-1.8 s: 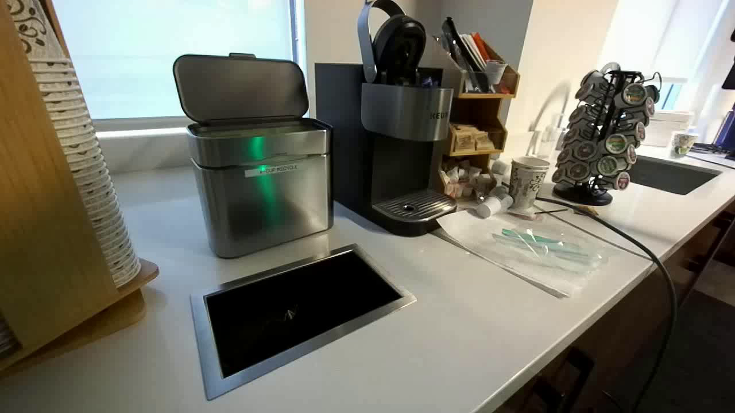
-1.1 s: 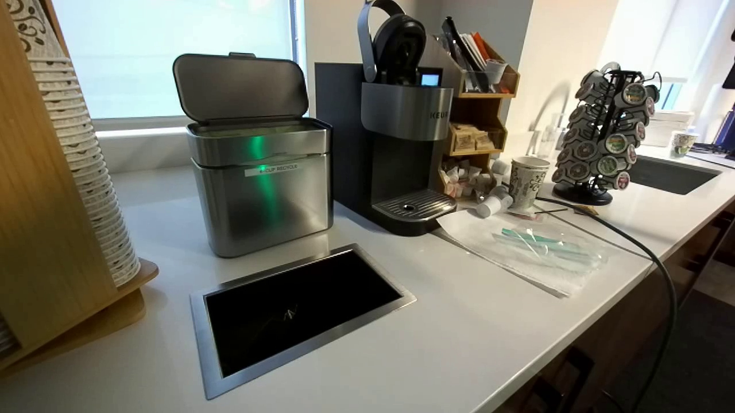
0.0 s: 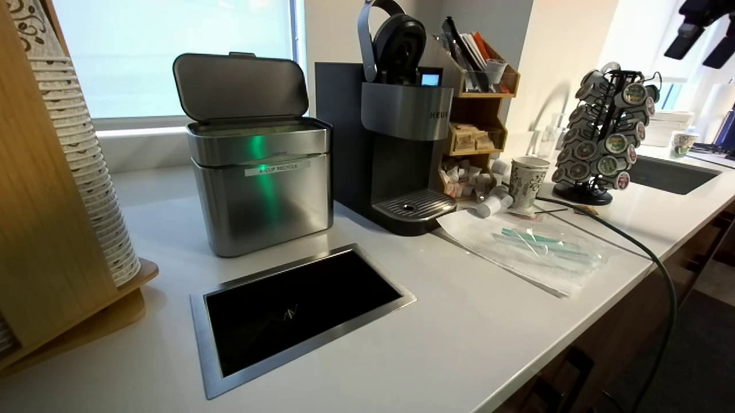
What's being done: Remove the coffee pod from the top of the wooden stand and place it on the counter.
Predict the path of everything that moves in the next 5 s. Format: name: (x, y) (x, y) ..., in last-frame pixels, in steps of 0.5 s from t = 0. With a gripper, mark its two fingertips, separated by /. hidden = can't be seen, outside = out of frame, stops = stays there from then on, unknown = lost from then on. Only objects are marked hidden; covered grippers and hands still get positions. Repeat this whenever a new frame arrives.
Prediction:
gripper: (711, 69)/(676, 62) (643, 36)/(607, 32) (605, 27)/(568, 27) (599, 26)/(563, 26) (552, 25)/(521, 22) (546, 25)/(516, 22) (545, 27)/(514, 23) (540, 37)/(510, 33) (528, 52)/(502, 48) (506, 61)/(482, 58) (497, 65)/(483, 63)

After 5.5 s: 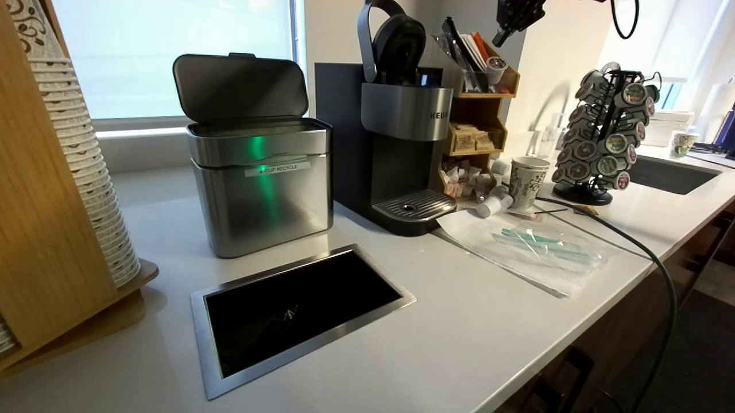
white coffee pod: (495, 71) (495, 71) (495, 71) (495, 71) (495, 71) (495, 70) (497, 60) (586, 43) (659, 38) (650, 58) (643, 75)
gripper: (497, 46)/(496, 46) (509, 50)/(501, 49) (521, 50)/(497, 50) (518, 54)/(488, 58) (517, 59)/(487, 67) (505, 62)/(485, 69) (506, 52)/(488, 57) (572, 16)/(551, 16) (671, 31)/(646, 31) (668, 34)/(643, 34) (652, 81)/(627, 82)

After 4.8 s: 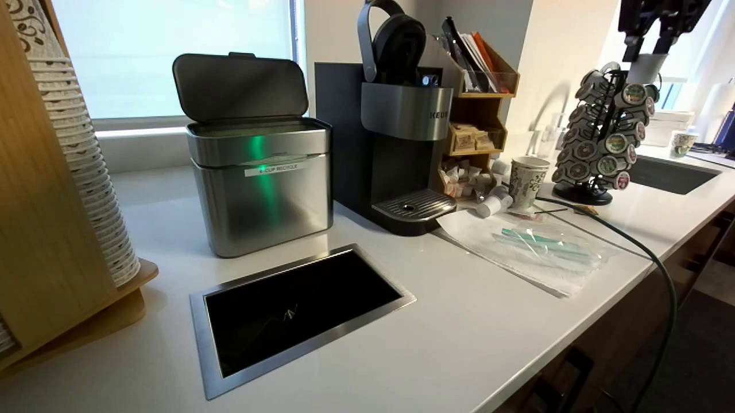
white coffee pod: (644, 70) (640, 83) (635, 113) (633, 119) (623, 149) (606, 172) (589, 186) (580, 211) (571, 210) (567, 217) (564, 225)
gripper: (657, 63)/(632, 63) (652, 76)/(627, 76) (645, 108)/(621, 109) (644, 112)/(620, 114) (633, 142)/(608, 145) (628, 157)/(603, 161) (601, 179)/(576, 179) (593, 207)/(568, 206) (581, 207)/(558, 205) (574, 217)/(551, 214) (584, 214)/(543, 208)

